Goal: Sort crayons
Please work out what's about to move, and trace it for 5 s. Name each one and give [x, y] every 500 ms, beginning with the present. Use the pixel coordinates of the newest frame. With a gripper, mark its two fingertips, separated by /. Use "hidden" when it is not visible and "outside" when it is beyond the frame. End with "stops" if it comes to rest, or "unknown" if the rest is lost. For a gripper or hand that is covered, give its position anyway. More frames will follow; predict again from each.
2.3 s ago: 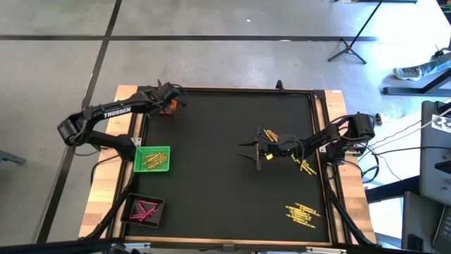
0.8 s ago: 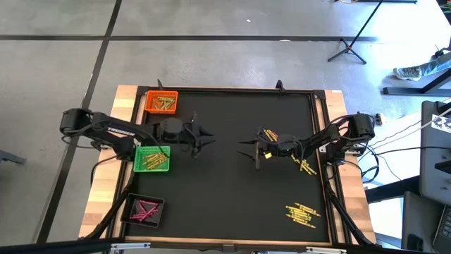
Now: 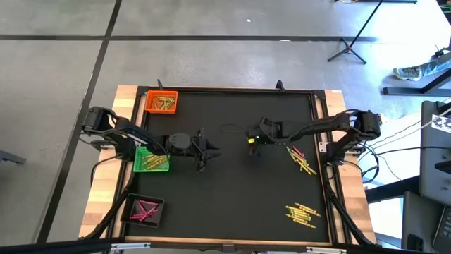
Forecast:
yellow crayon: hidden hidden hidden [274, 138] [276, 137] [277, 136] [277, 135] [278, 134] hidden hidden [234, 150]
right gripper: [248, 140]/[247, 132] [256, 140]/[254, 131] [263, 139]/[261, 130] [269, 139]/[267, 130] [272, 138]/[271, 129] [274, 137]/[273, 129] [274, 136]/[276, 130] [276, 135]/[279, 132] [276, 135]/[279, 133] [262, 137]/[264, 134] [241, 146]/[241, 144]

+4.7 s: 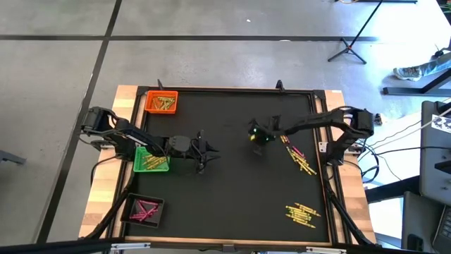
left gripper: [219, 151]/[221, 157] [221, 150]/[222, 156] [223, 149]/[225, 155] [229, 150]/[231, 156] [228, 152]/[229, 154] [207, 136]/[208, 138] [186, 119]/[187, 121] [171, 107]/[172, 109] [163, 100]/[167, 105] [174, 104]/[180, 111] [201, 119]/[203, 125]
right gripper: [254, 138]/[254, 135] [232, 151]/[233, 149] [227, 153]/[227, 151] [226, 153]/[226, 151] [226, 155]/[226, 150] [230, 156]/[230, 150] [234, 157]/[234, 150] [237, 158]/[236, 151] stops

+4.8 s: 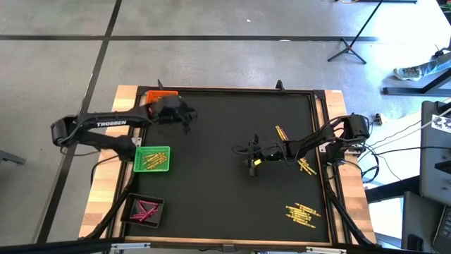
yellow crayon: [280, 133] [280, 133] hidden [280, 133] [280, 133] [279, 133] [277, 133] [268, 139] [252, 147] [240, 154] [235, 156]
pink crayon: [285, 135] [285, 135] hidden [285, 135] [285, 135] [285, 135] hidden hidden [296, 133] stops
left gripper: [192, 111]/[195, 118] [213, 131]/[214, 137] [229, 146]/[230, 152] [230, 148]/[231, 154] [230, 148]/[231, 154] [230, 148]/[231, 154] [230, 148]/[231, 154] [230, 148]/[231, 154] [229, 148]/[231, 155] [231, 150]/[233, 158] [232, 152]/[234, 159]
right gripper: [237, 159]/[236, 151] [242, 152]/[242, 145] [265, 140]/[266, 133] [278, 137]/[282, 131] [278, 136]/[282, 131] [278, 135]/[282, 132] [277, 135]/[280, 133] [268, 141]/[270, 139] [253, 149]/[254, 147] [240, 155]/[240, 153] [236, 158]/[237, 153]

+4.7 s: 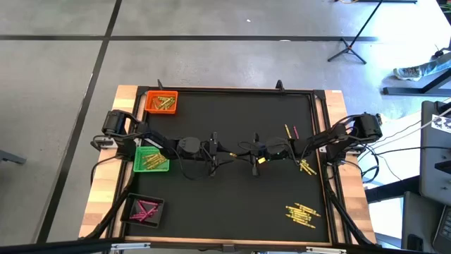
yellow crayon: [237, 156] [235, 155] [232, 155] [224, 154] hidden hidden hidden hidden [154, 161] stops
left gripper: [233, 152]/[235, 160] [232, 152]/[233, 159] [231, 153]/[232, 157] [225, 153]/[226, 156] [183, 154]/[184, 157] [160, 158]/[159, 161] [158, 158]/[156, 164] [176, 156]/[174, 164] [207, 153]/[207, 159] [218, 152]/[219, 158] [219, 152]/[221, 158]
right gripper: [236, 157]/[237, 155] [237, 158]/[238, 151] [237, 158]/[239, 148] [240, 162]/[241, 150] [239, 166]/[238, 158] [239, 167]/[237, 159] [239, 167]/[237, 159] [239, 166]/[237, 158] [245, 157]/[245, 150] [267, 142]/[269, 135] [282, 134]/[286, 128]

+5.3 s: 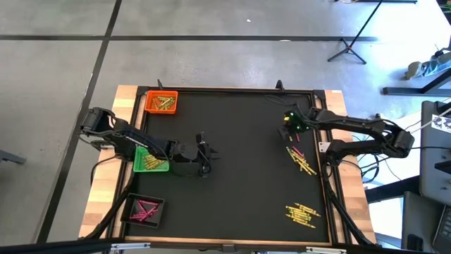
yellow crayon: [288, 132] [288, 132] [287, 131] [278, 129] [258, 138] [245, 149] [238, 159] [237, 162] [237, 162] [232, 161] [222, 155]
left gripper: [219, 152]/[221, 158] [219, 152]/[221, 158] [219, 152]/[221, 158] [219, 152]/[221, 158] [220, 151]/[221, 158] [223, 152]/[225, 161] [225, 152]/[227, 162] [230, 154]/[232, 163] [232, 156]/[234, 163] [232, 159]/[233, 162] [225, 155]/[225, 157]
right gripper: [286, 133]/[292, 128] [286, 133]/[291, 130] [286, 133]/[288, 131] [278, 132]/[280, 130] [258, 140]/[259, 138] [244, 150]/[245, 147] [237, 160]/[237, 158] [236, 162]/[236, 160] [236, 162]/[236, 159] [232, 163]/[232, 160] [230, 164]/[229, 157]

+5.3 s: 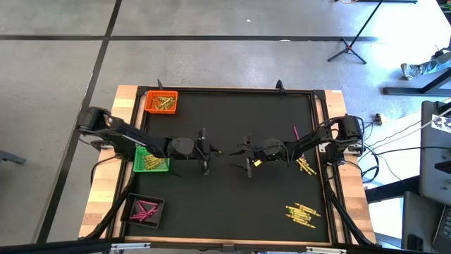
yellow crayon: [216, 151] hidden hidden hidden hidden hidden hidden hidden hidden [163, 103] [163, 103]
left gripper: [220, 150]/[220, 152] [191, 129]/[191, 131] [173, 111]/[175, 113] [165, 104]/[167, 106] [163, 103]/[166, 106] [161, 101]/[168, 107] [164, 100]/[170, 107] [176, 98]/[182, 107] [200, 124]/[204, 132] [217, 144]/[218, 150] [217, 146]/[219, 152]
right gripper: [230, 165]/[228, 155] [229, 165]/[228, 155] [229, 164]/[228, 155] [229, 164]/[228, 155] [229, 164]/[228, 155] [229, 164]/[228, 155] [229, 164]/[228, 155] [229, 164]/[228, 155] [234, 158]/[234, 148] [248, 148]/[249, 140] [274, 136]/[277, 130]

